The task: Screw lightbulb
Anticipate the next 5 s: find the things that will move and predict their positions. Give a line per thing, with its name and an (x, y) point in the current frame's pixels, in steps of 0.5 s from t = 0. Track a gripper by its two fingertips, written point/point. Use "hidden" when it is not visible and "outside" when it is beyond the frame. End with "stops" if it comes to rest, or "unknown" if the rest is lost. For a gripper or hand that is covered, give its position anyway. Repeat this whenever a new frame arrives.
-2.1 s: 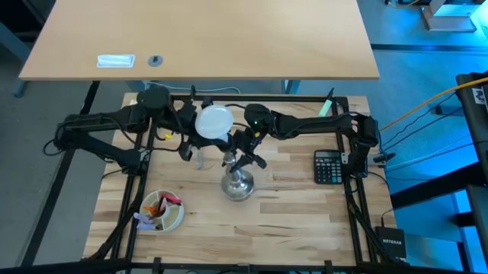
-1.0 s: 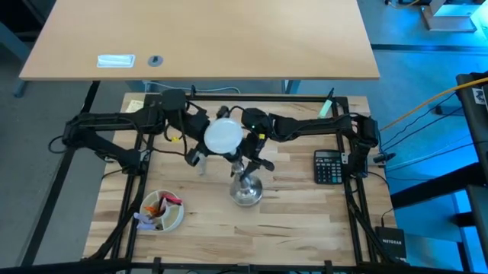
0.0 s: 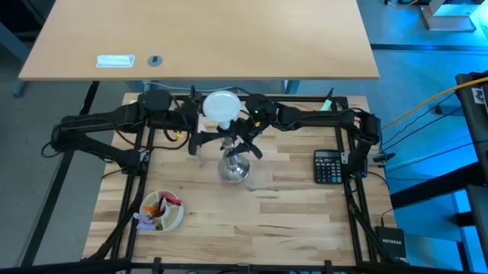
white light bulb: (222, 108) (217, 99) (215, 90) (213, 84) (213, 83) (212, 82) (221, 94) (223, 123) (223, 113) (218, 97) (214, 90)
silver lamp base with socket: (231, 157) (228, 144) (225, 131) (224, 123) (225, 122) (225, 121) (226, 143) (239, 167) (230, 158) (230, 143) (229, 134)
robot's left gripper: (226, 115)/(226, 133) (208, 95)/(215, 110) (210, 95)/(220, 110) (214, 86)/(227, 100) (209, 77)/(224, 89) (217, 83)/(223, 89) (230, 103)/(233, 111) (238, 131)/(236, 140) (238, 122)/(236, 139) (225, 102)/(228, 120) (219, 96)/(223, 113)
robot's right gripper: (225, 157)/(221, 151) (218, 133)/(216, 126) (216, 123)/(216, 117) (216, 115)/(218, 109) (216, 115)/(218, 108) (216, 116)/(217, 109) (220, 141)/(217, 135) (234, 169)/(228, 164) (224, 157)/(219, 151) (222, 140)/(220, 133) (219, 131)/(219, 124)

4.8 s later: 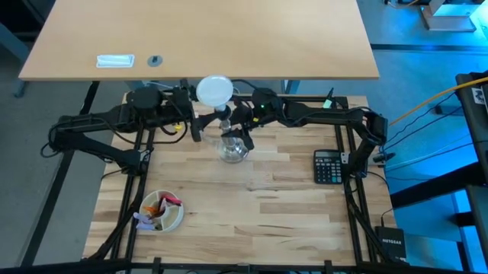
white light bulb: (215, 91) (212, 88) (211, 82) (210, 81) (212, 83) (219, 93) (221, 107) (219, 106) (214, 90) (210, 79) (204, 74)
silver lamp base with socket: (230, 138) (228, 127) (231, 115) (230, 115) (230, 118) (229, 131) (235, 145) (231, 143) (227, 128) (226, 115) (228, 105)
robot's left gripper: (218, 95)/(223, 112) (215, 91)/(222, 107) (214, 82)/(224, 95) (214, 74)/(227, 86) (220, 80)/(226, 87) (231, 96)/(235, 104) (238, 114)/(238, 124) (238, 110)/(239, 124) (216, 91)/(224, 111) (194, 82)/(206, 100) (202, 89)/(217, 100)
robot's right gripper: (221, 135)/(219, 128) (219, 123)/(220, 116) (221, 111)/(223, 104) (221, 110)/(223, 103) (221, 111)/(223, 104) (219, 133)/(218, 127) (229, 151)/(225, 146) (225, 147)/(221, 140) (219, 122)/(218, 115) (218, 107)/(220, 100) (218, 97)/(221, 90)

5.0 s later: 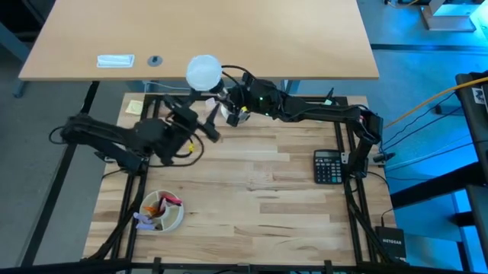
white light bulb: (204, 74) (203, 75) (203, 75) (204, 76) (207, 88) (210, 107) (213, 126) (211, 128) (210, 121) (210, 112) (209, 90)
silver lamp base with socket: (228, 105) (227, 105) (227, 104) (226, 104) (228, 116) (231, 135) (234, 154) (231, 158) (228, 151) (228, 143) (230, 125)
robot's left gripper: (202, 89)/(217, 100) (199, 78)/(216, 87) (200, 69)/(217, 78) (206, 71)/(217, 77) (212, 80)/(220, 86) (227, 109)/(231, 118) (236, 138)/(235, 147) (237, 131)/(235, 148) (226, 117)/(226, 136) (227, 117)/(227, 138) (204, 96)/(211, 117)
robot's right gripper: (218, 97)/(221, 90) (218, 95)/(221, 88) (218, 96)/(221, 89) (218, 97)/(220, 90) (215, 109)/(216, 102) (218, 147)/(215, 140) (231, 168)/(225, 163) (222, 160)/(217, 153) (219, 150)/(215, 143) (218, 149)/(215, 142) (220, 123)/(219, 116)

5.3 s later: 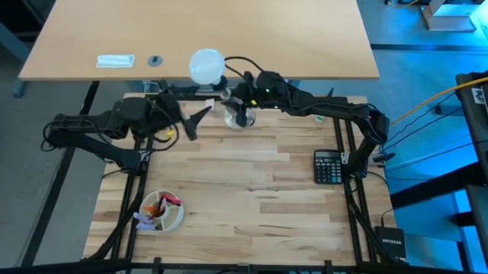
white light bulb: (207, 67) (207, 66) (207, 64) (207, 63) (211, 67) (217, 88) (217, 114) (213, 124) (210, 117) (214, 106) (225, 84)
silver lamp base with socket: (233, 107) (233, 105) (233, 103) (233, 101) (233, 103) (235, 127) (237, 151) (236, 156) (233, 149) (235, 141) (240, 125)
robot's left gripper: (199, 87)/(211, 105) (211, 71)/(228, 86) (202, 61)/(221, 71) (206, 61)/(221, 70) (214, 66)/(222, 72) (226, 89)/(230, 98) (234, 125)/(232, 136) (236, 124)/(232, 140) (230, 109)/(228, 132) (226, 102)/(227, 125) (217, 98)/(221, 118)
robot's right gripper: (221, 102)/(222, 95) (221, 93)/(224, 86) (222, 92)/(225, 85) (222, 92)/(225, 85) (221, 95)/(224, 88) (222, 123)/(221, 116) (236, 166)/(230, 160) (227, 161)/(223, 154) (225, 148)/(222, 141) (226, 142)/(223, 134) (232, 126)/(231, 118)

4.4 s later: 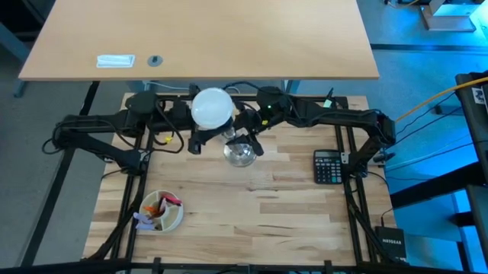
white light bulb: (212, 109) (224, 87) (231, 72) (226, 79) (221, 85) (219, 86) (217, 85) (217, 89) (221, 104) (224, 119) (215, 138)
silver lamp base with socket: (234, 143) (239, 127) (242, 117) (237, 120) (231, 123) (229, 124) (229, 124) (229, 128) (232, 143) (234, 159) (237, 170)
robot's left gripper: (227, 104)/(228, 126) (218, 99)/(222, 120) (217, 98)/(222, 118) (214, 94)/(227, 110) (214, 87)/(228, 103) (214, 88)/(231, 101) (210, 79)/(229, 90) (217, 81)/(228, 88) (230, 93)/(236, 100) (242, 126)/(241, 135) (235, 148)/(230, 157)
robot's right gripper: (225, 144)/(223, 136) (232, 128)/(230, 121) (231, 116)/(230, 109) (221, 114)/(221, 108) (221, 121)/(220, 114) (221, 118)/(220, 112) (221, 119)/(220, 112) (221, 119)/(220, 112) (222, 131)/(220, 124) (230, 163)/(224, 157) (231, 178)/(225, 172)

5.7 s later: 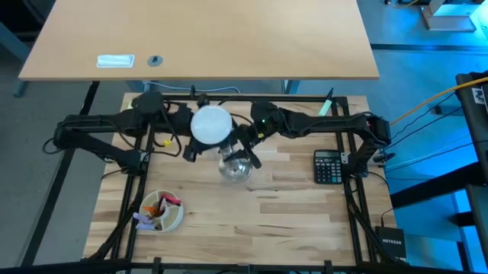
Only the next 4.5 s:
white light bulb: (211, 126) (209, 99) (208, 88) (207, 85) (207, 85) (213, 93) (219, 122) (215, 142) (212, 143) (214, 114)
silver lamp base with socket: (231, 158) (232, 133) (233, 120) (233, 114) (233, 114) (232, 121) (238, 152) (239, 167) (238, 166) (238, 144)
robot's left gripper: (232, 120)/(227, 142) (212, 93)/(218, 113) (206, 84)/(221, 99) (207, 82)/(223, 91) (209, 81)/(221, 88) (219, 88)/(226, 94) (235, 121)/(236, 131) (231, 151)/(225, 160) (237, 138)/(228, 155) (228, 109)/(225, 133)
robot's right gripper: (222, 160)/(219, 153) (220, 132)/(220, 125) (223, 113)/(224, 106) (223, 111)/(225, 103) (223, 110)/(225, 103) (222, 118)/(223, 110) (229, 159)/(225, 153) (234, 181)/(228, 175) (226, 171)/(222, 164) (228, 144)/(227, 136)

